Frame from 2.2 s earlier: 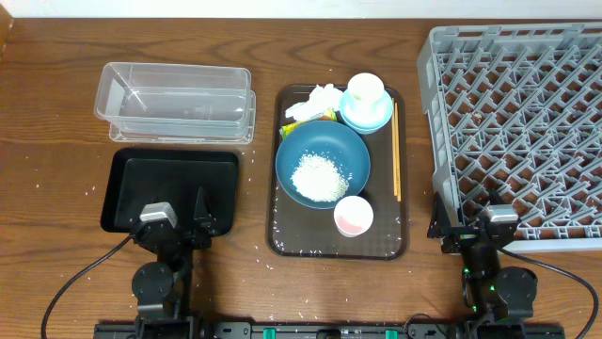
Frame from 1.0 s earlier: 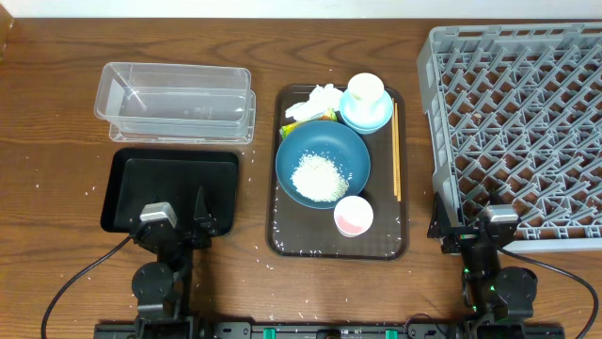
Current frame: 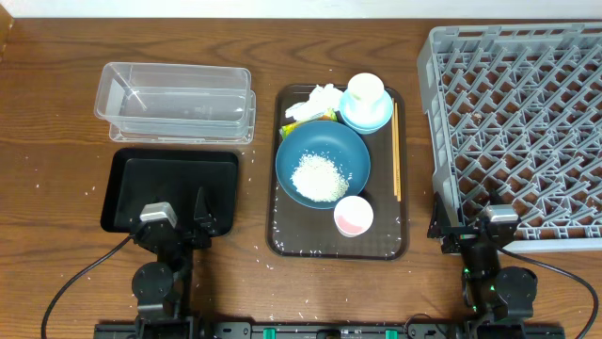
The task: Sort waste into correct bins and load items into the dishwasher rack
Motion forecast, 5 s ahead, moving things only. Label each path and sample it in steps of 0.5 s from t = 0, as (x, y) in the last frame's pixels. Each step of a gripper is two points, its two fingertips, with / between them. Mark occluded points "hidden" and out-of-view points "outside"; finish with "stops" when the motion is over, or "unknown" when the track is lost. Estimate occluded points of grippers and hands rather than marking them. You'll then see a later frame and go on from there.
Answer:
right gripper: (437, 193)/(493, 190) (437, 193)/(493, 190) (437, 193)/(493, 190) (437, 193)/(493, 190) (437, 193)/(493, 190) (437, 193)/(493, 190) (437, 193)/(493, 190) (442, 192)/(498, 191) (448, 186)/(504, 183) (449, 181)/(503, 171) (423, 153)/(474, 135)

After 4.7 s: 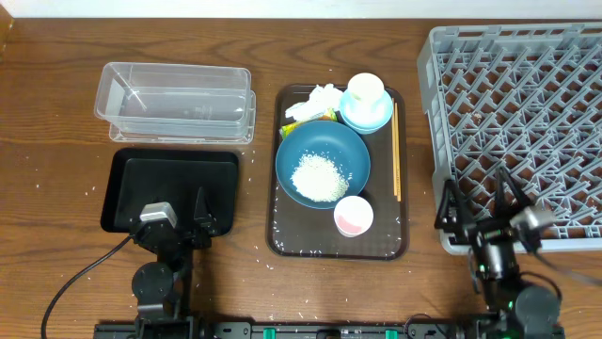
white cup: (366, 92) (366, 92) (366, 92) (366, 92) (366, 92) hidden hidden (366, 94) (368, 91) (404, 76) (513, 65)
right gripper: (448, 180)/(501, 168) (406, 135)/(455, 113) (376, 128)/(423, 109) (346, 121)/(390, 105) (338, 98)/(388, 85) (342, 98)/(388, 86) (344, 101)/(386, 90) (348, 101)/(383, 90) (352, 97)/(385, 87) (391, 79)/(419, 67) (516, 66)/(524, 47)

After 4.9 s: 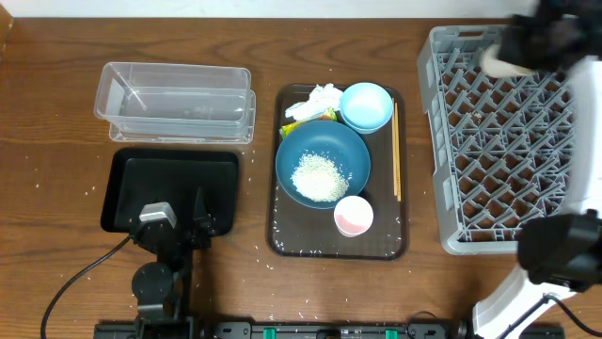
white cup: (506, 61) (543, 78) (580, 95) (583, 97) (585, 100) (591, 122) (593, 135) hidden (593, 134) stops
right gripper: (508, 64)/(515, 43) (549, 76)/(558, 61) (591, 88)/(600, 79) (588, 97)/(600, 89) (586, 106)/(600, 100) outside outside outside (420, 135)/(430, 100) (356, 185)/(371, 144) (344, 210)/(371, 174)

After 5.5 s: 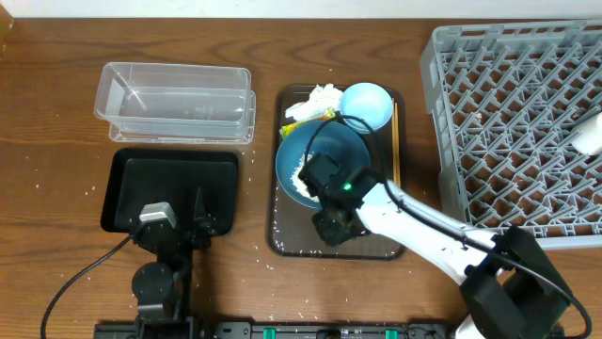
pink cup: hidden hidden (362, 190) hidden (566, 56) (554, 64) (561, 69) (560, 78) (556, 98) stops
right gripper: (332, 234)/(371, 204) (340, 212)/(375, 190) (397, 158)/(421, 137) (513, 71)/(524, 49) (562, 54)/(578, 45) (554, 63)/(571, 56) (558, 79)/(577, 70) (567, 95)/(584, 81) outside outside (399, 130)/(421, 130)

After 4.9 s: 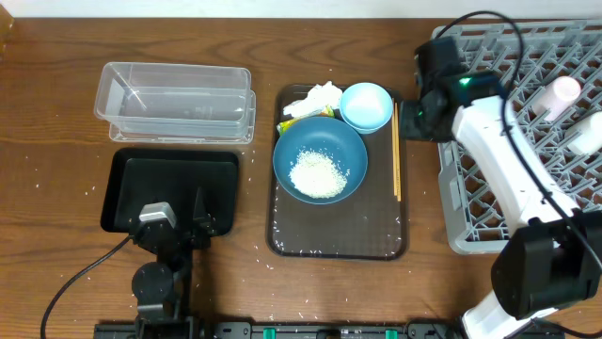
wooden chopstick: (394, 147) (394, 147) (394, 147) (394, 147) (389, 148) (401, 138) (456, 92) (456, 110) (455, 128) stops
right gripper: (403, 126)/(425, 126) (387, 143)/(406, 143) (383, 145)/(399, 145) (381, 145)/(396, 145) (384, 146)/(392, 146) (398, 136)/(405, 136) (452, 89)/(460, 88) (449, 92)/(462, 87) (446, 94)/(463, 86) (396, 133)/(416, 133) (388, 154)/(405, 154)

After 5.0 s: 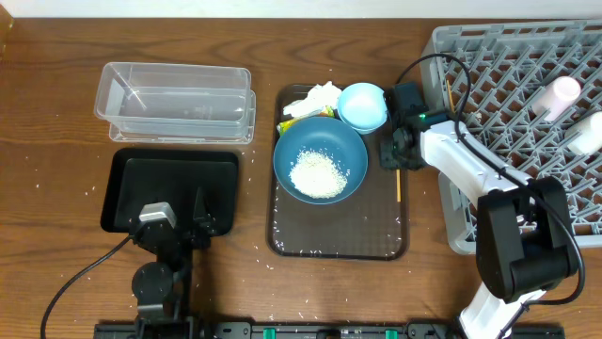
wooden chopstick: (397, 152) (397, 152) (416, 127) (435, 102) (454, 77) (471, 72) (462, 103) (455, 117) stops
right gripper: (388, 154)/(405, 154) (392, 152)/(402, 152) (411, 131)/(420, 131) (431, 110)/(439, 110) (450, 89)/(457, 89) (465, 85)/(474, 85) (445, 91)/(456, 83) (389, 103)/(398, 88) (350, 113)/(364, 103) (339, 110)/(357, 107) (336, 105)/(352, 104)

